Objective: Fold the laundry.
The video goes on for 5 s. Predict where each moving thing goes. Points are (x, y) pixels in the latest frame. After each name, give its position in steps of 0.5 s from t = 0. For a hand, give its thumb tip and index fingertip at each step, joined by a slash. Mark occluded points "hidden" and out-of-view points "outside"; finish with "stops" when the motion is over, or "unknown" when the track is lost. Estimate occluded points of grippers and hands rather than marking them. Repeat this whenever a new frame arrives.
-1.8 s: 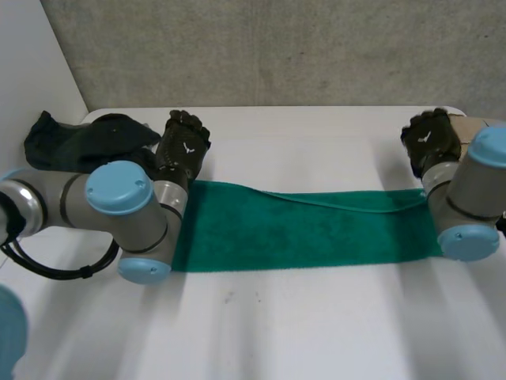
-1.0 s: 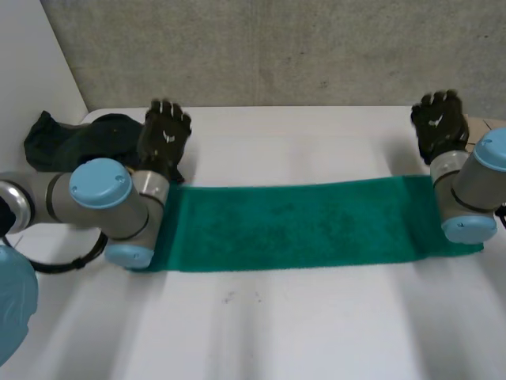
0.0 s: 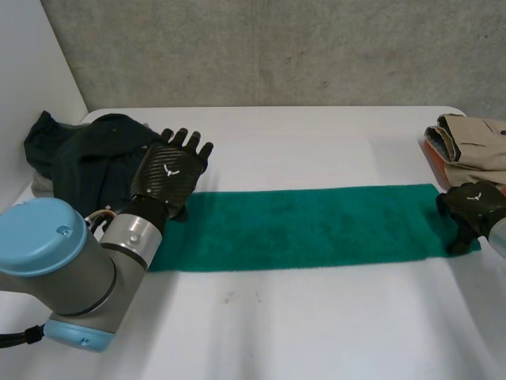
green towel: (301, 227) (324, 232) (330, 235) (310, 238) (298, 239) (298, 239) (298, 239) (298, 239) (298, 239) (296, 238) (309, 241)
left robot hand: (182, 218)/(210, 146) (172, 204)/(198, 128) (189, 209)/(218, 132) (248, 241)/(284, 168) (276, 252)/(313, 181) (258, 232)/(286, 160) (231, 216)/(251, 151) (220, 212)/(234, 153) (270, 250)/(295, 185) (227, 217)/(238, 169) (208, 217)/(219, 153)
right robot hand: (453, 250)/(440, 204) (428, 202)/(410, 163) (403, 195)/(382, 154) (377, 251)/(354, 194) (363, 284)/(338, 219) (366, 283)/(341, 222) (368, 282)/(344, 224) (370, 280)/(347, 226) (375, 279)/(353, 226) (376, 278)/(353, 226) (381, 243)/(361, 205)

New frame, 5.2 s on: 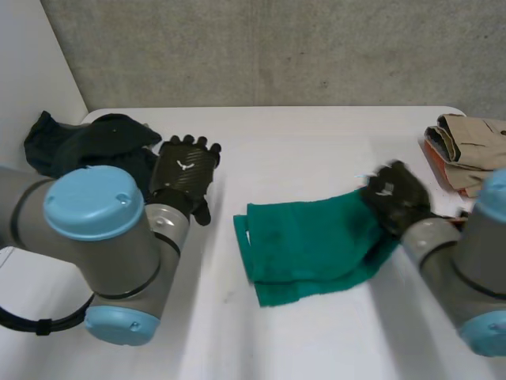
green towel: (316, 243) (289, 249) (289, 249) (289, 249) (287, 249) (285, 226) (338, 155) (406, 121) (459, 131) (480, 135) (480, 135)
left robot hand: (203, 222)/(217, 147) (230, 203)/(239, 122) (255, 275)/(262, 207) (274, 225)/(320, 141) (280, 223)/(333, 132) (275, 225)/(330, 137) (260, 213)/(314, 126) (254, 204)/(305, 117) (256, 203)/(307, 117) (199, 169)/(238, 91) (102, 112)/(121, 50)
right robot hand: (383, 226)/(364, 195) (314, 225)/(285, 150) (319, 272)/(300, 217) (325, 278)/(294, 211) (313, 290)/(285, 227) (309, 250)/(286, 205) (357, 156)/(339, 116) outside outside outside (414, 126)/(398, 40)

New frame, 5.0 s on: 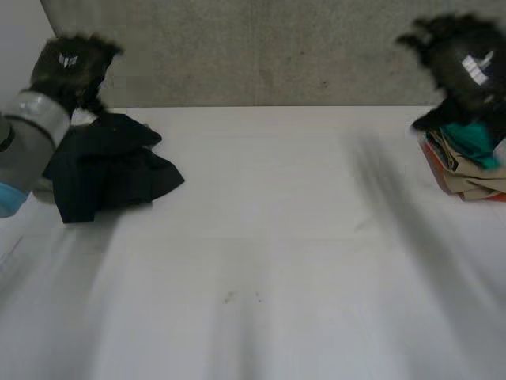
dark navy shorts: (101, 163) (184, 202) (267, 241) (269, 264) (270, 288) (269, 293) (267, 287) (286, 142) (289, 178) (289, 200) (289, 209)
left robot hand: (102, 112)/(121, 50) (187, 181)/(206, 133) (273, 249)/(291, 215) (244, 290)/(263, 239) (216, 331)/(236, 263) (221, 340)/(236, 291) (213, 255)/(224, 219) (187, 51)/(204, 20) (182, 78)/(197, 49) (197, 138)/(222, 75) (249, 254)/(276, 194)
right robot hand: (414, 126)/(398, 40) (413, 158)/(395, 76) (412, 189)/(391, 112) (397, 224)/(366, 157) (382, 258)/(341, 203) (361, 279)/(326, 230) (340, 215)/(318, 186) (439, 55)/(416, 20) (415, 79)/(392, 44) (384, 149)/(359, 92) (392, 245)/(359, 184)

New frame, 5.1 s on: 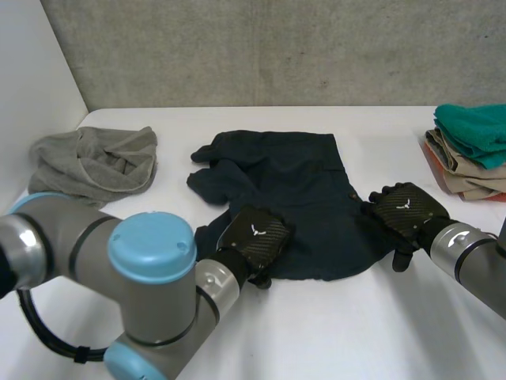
dark navy shorts: (289, 209) (277, 209) (277, 206) (280, 200) (281, 195) (284, 193) (286, 192) (289, 190) (287, 92) (274, 209) (284, 267)
left robot hand: (264, 285)/(291, 230) (174, 188)/(183, 145) (198, 237)/(221, 188) (213, 293)/(230, 240) (220, 252)/(235, 214) (208, 219)/(222, 187) (196, 187)/(209, 161) (183, 154)/(196, 135) outside (164, 271)/(184, 232) (176, 304)/(203, 262)
right robot hand: (399, 268)/(364, 208) (383, 261)/(354, 207) (386, 245)/(361, 210) (394, 233)/(375, 199) (390, 237)/(368, 199) (385, 210)/(366, 177) (380, 183)/(364, 155) (376, 157)/(362, 133) outside (373, 253)/(351, 222) (407, 327)/(374, 292)

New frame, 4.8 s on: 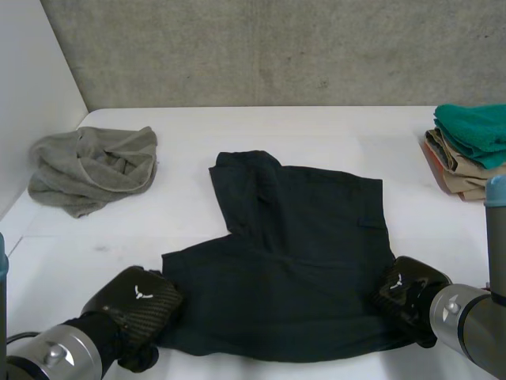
dark navy shorts: (285, 268) (283, 265) (283, 263) (275, 259) (273, 258) (272, 258) (271, 255) (270, 253) (270, 255) (270, 256) (272, 242)
left robot hand: (149, 360)/(179, 313) (217, 220)/(240, 186) (223, 202)/(243, 175) (187, 218)/(204, 191) (176, 221)/(191, 192) (173, 219)/(187, 190) (177, 262)/(200, 215) (183, 320)/(207, 268) (179, 336)/(204, 283) (181, 339)/(205, 287) (193, 295)/(212, 252)
right robot hand: (411, 334)/(378, 299) (401, 316)/(368, 281) (398, 311)/(364, 275) (398, 314)/(364, 277) (398, 314)/(365, 276) (398, 313)/(365, 275) (393, 292)/(361, 252) (392, 283)/(360, 242) (397, 288)/(364, 246) (401, 290)/(368, 247) (388, 257)/(361, 218)

